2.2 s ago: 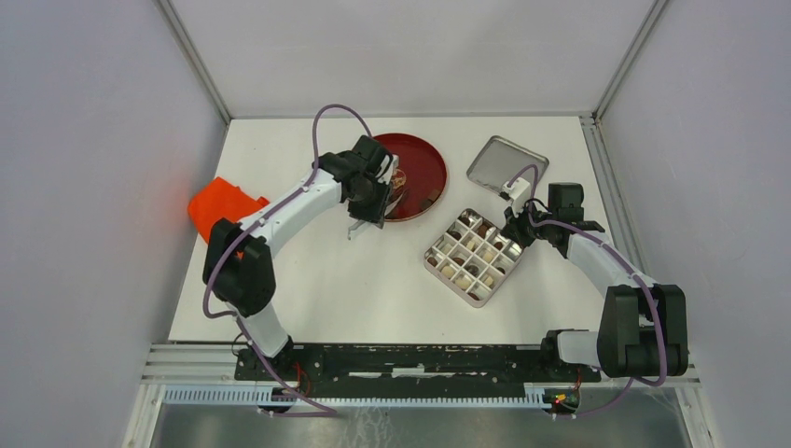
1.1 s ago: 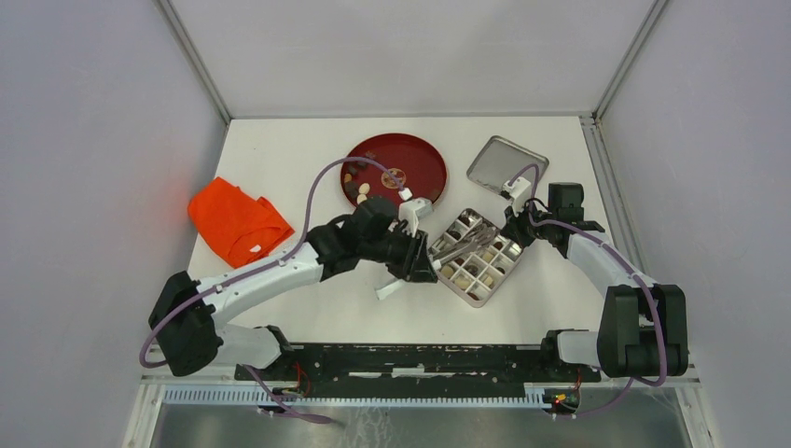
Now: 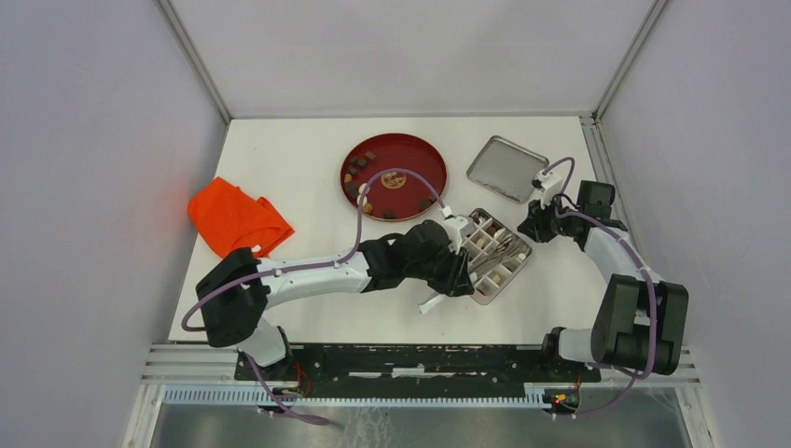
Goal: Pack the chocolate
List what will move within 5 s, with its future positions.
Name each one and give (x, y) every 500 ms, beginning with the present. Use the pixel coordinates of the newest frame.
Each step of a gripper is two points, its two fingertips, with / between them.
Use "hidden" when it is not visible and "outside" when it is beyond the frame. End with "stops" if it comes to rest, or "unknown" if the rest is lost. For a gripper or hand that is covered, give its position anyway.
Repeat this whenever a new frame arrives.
metal tongs with white handle: (472, 275) (480, 272) (484, 270) (484, 270) (482, 266) (452, 240) (352, 204) (334, 217) (323, 227) (326, 229) (329, 230)
robot's left gripper: (466, 286)/(473, 290) (478, 280)/(486, 284) (478, 280)/(486, 284) (477, 280)/(485, 285) (479, 277)/(487, 282) (450, 252)/(458, 256) (342, 215)/(351, 215) (322, 229)/(330, 228) (323, 236)/(331, 234) (328, 243)/(336, 240) (320, 246)/(341, 238)
robot's right gripper: (519, 227)/(522, 224) (537, 219)/(539, 218) (536, 220)/(537, 219) (535, 220)/(536, 220) (535, 221)/(536, 220) (534, 221)/(535, 220) (527, 225)/(528, 225) (521, 229)/(522, 228) stops

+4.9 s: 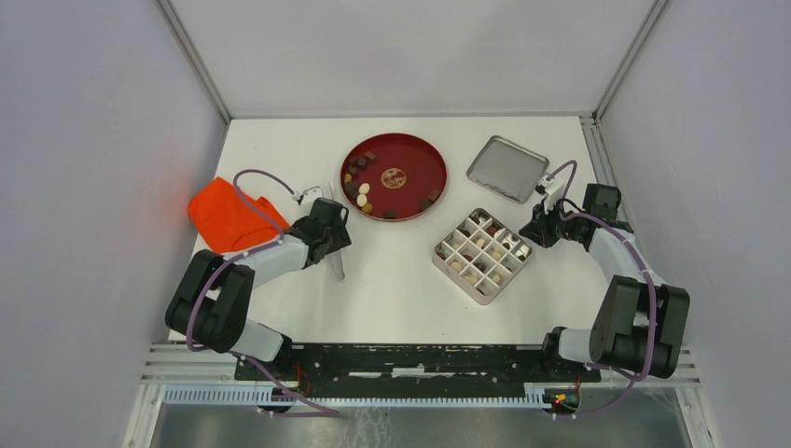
square tin with white dividers: (483, 256) (483, 256) (483, 256) (485, 257) (490, 254) (490, 245) (486, 244) (480, 250) (463, 269) stops
dark chocolate piece: (524, 251) (524, 251) (524, 251) (526, 249) (531, 244) (530, 237) (526, 237) (519, 241) (498, 250) stops
robot's left gripper: (322, 245)/(342, 237) (329, 224)/(351, 217) (355, 205)/(375, 207) (358, 210)/(378, 211) (356, 211)/(376, 212) (354, 207)/(375, 209) stops
robot's right gripper: (520, 230)/(521, 230) (508, 235)/(521, 219) (493, 216)/(500, 203) (494, 227)/(499, 218) (499, 221)/(499, 221) (501, 200)/(501, 200) (498, 205)/(498, 205) (485, 212)/(485, 212) (456, 228)/(460, 216) (483, 189)/(491, 174) (485, 184)/(492, 174)

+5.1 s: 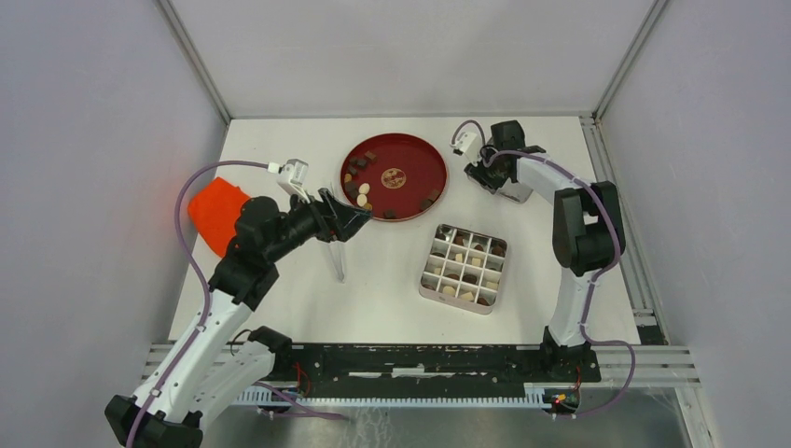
pink bunny lid with silver underside: (507, 168) (507, 168) (508, 169) (505, 176) (489, 186) (483, 202) (480, 208) (481, 204) (471, 194) (451, 208) (439, 230)
robot's left gripper: (350, 208)/(371, 211) (350, 209)/(371, 211) (352, 210)/(371, 214) (355, 218)/(371, 228) (384, 211)/(401, 238) (432, 200)/(436, 236) (450, 190)/(453, 220) (453, 208)/(454, 212) (446, 190)/(447, 194) (415, 194)/(417, 197) (412, 233)/(414, 235)
robot's right gripper: (485, 186)/(491, 175) (487, 190)/(492, 183) (490, 188)/(490, 188) (489, 187)/(489, 187) (482, 197)/(482, 197) (482, 214)/(482, 214) (476, 219)/(476, 219) (475, 214)/(475, 214) (486, 179)/(495, 141) (487, 187)/(502, 143) (472, 243)/(482, 208)

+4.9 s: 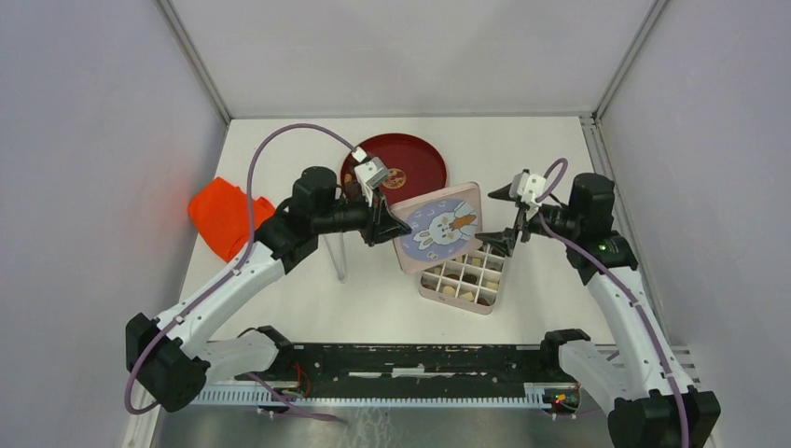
pink bunny lid with silver underside: (438, 226) (447, 245) (445, 241) (452, 241) (453, 257) (453, 258) (454, 258) (457, 259) (461, 259) stops
robot's left gripper: (409, 226)/(411, 229) (420, 234)/(421, 236) (416, 226)/(417, 229) (366, 173)/(389, 192) (338, 197)/(365, 208) (347, 225)/(369, 231) (362, 237)/(380, 240) (392, 257)/(410, 259) (405, 253)/(425, 257) (409, 256)/(427, 260) (415, 261)/(429, 265)
robot's right gripper: (476, 233)/(487, 195) (464, 252)/(467, 225) (461, 239)/(461, 237) (468, 242)/(468, 240) (470, 253)/(471, 251) (469, 252)/(470, 251) (470, 251)/(471, 251) (476, 247)/(476, 247) (477, 248)/(478, 249) stops

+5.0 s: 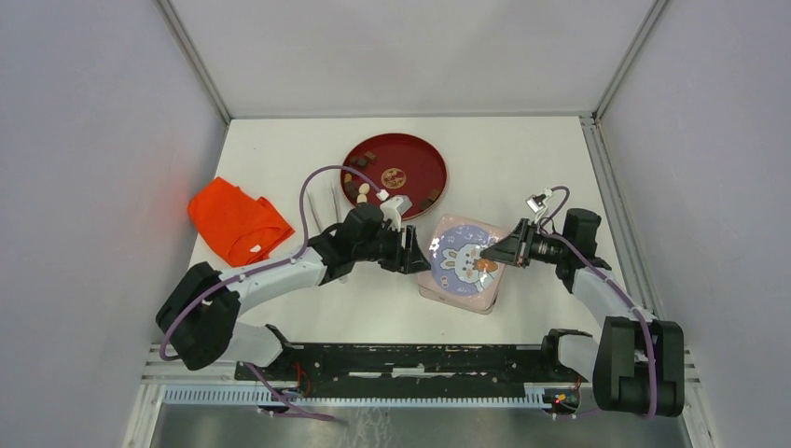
robot's left gripper: (415, 262)/(430, 266) (416, 267)/(430, 271) (419, 274)/(431, 278) (424, 273)/(435, 277) (427, 270)/(439, 274) (428, 269)/(440, 273) (433, 266)/(445, 271) (434, 267)/(445, 270) (430, 273)/(440, 277) (426, 252)/(441, 258) (416, 296)/(418, 297)
robot's right gripper: (481, 253)/(482, 253) (483, 254)/(484, 255) (483, 256)/(484, 257) (489, 246)/(492, 247) (500, 239)/(514, 237) (512, 240)/(534, 222) (507, 259)/(519, 251) (505, 266)/(518, 256) (508, 265)/(523, 250) (508, 231)/(520, 200) (479, 237)/(484, 213)

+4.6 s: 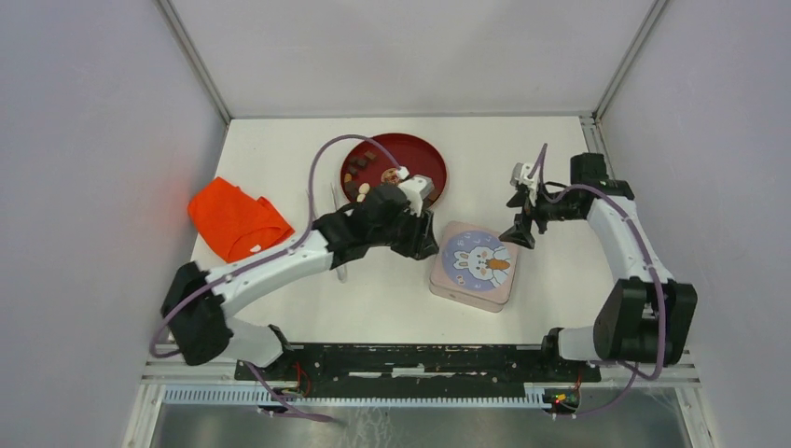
robot's left gripper: (425, 244)/(438, 250) (416, 312)/(417, 313) (438, 317)/(438, 317) (451, 288)/(451, 288) (431, 267)/(431, 267) (418, 254)/(438, 256) (416, 266)/(442, 260) (425, 266)/(448, 260) (430, 263)/(447, 258) (425, 267)/(447, 261) (428, 268)/(439, 265)
robot's right gripper: (499, 236)/(506, 205) (480, 237)/(486, 214) (481, 242)/(485, 226) (483, 244)/(488, 228) (484, 247)/(495, 230) (485, 217)/(494, 195) (471, 247)/(472, 241) (458, 256)/(459, 249) (482, 223)/(493, 202) (479, 240)/(485, 229) (480, 238)/(485, 230)

